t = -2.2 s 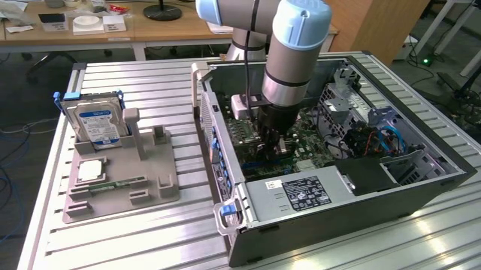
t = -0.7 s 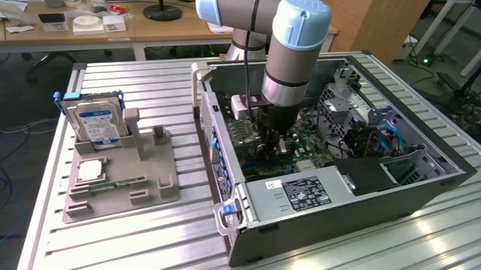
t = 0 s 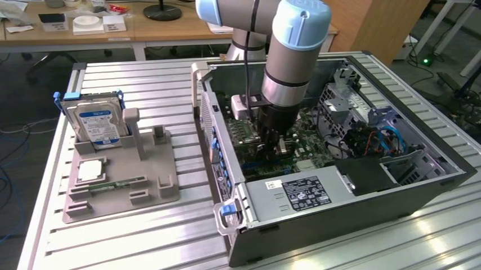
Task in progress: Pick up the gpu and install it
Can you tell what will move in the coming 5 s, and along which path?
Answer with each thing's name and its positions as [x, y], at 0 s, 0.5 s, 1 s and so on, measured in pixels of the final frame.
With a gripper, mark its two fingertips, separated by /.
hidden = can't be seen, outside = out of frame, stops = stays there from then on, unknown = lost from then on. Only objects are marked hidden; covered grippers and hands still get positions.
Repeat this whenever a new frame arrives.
gripper: [264, 156]/[266, 163] [263, 156]/[266, 163] [263, 157]/[265, 163] [263, 157]/[265, 163] [263, 157]/[265, 163] [261, 159]/[263, 165] [261, 159]/[263, 166] [260, 158]/[263, 165] [260, 154]/[264, 163] [262, 149]/[265, 158] [263, 144]/[266, 153]

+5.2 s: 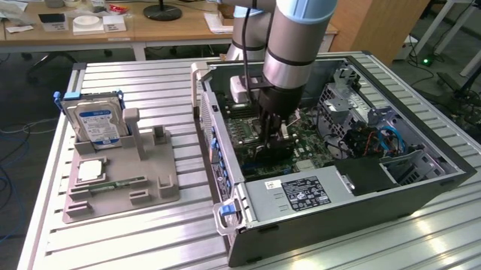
gripper: [263, 142]/[267, 151] [265, 137]/[268, 146] [266, 138]/[268, 143] [266, 139]/[266, 140] [266, 139]/[266, 139] [266, 138]/[266, 138] stops

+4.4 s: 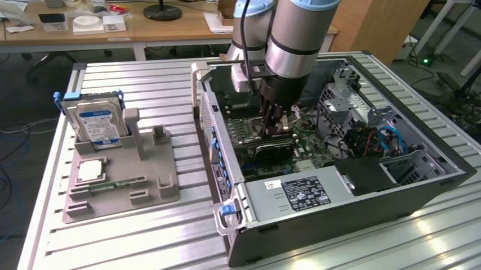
gripper: [265, 137]/[265, 137] [263, 137]/[263, 137] [259, 138]/[259, 138] [258, 140]/[258, 140] [254, 141]/[254, 141] [253, 140]/[253, 140] [249, 140]/[249, 140] [243, 140]/[243, 140] stops

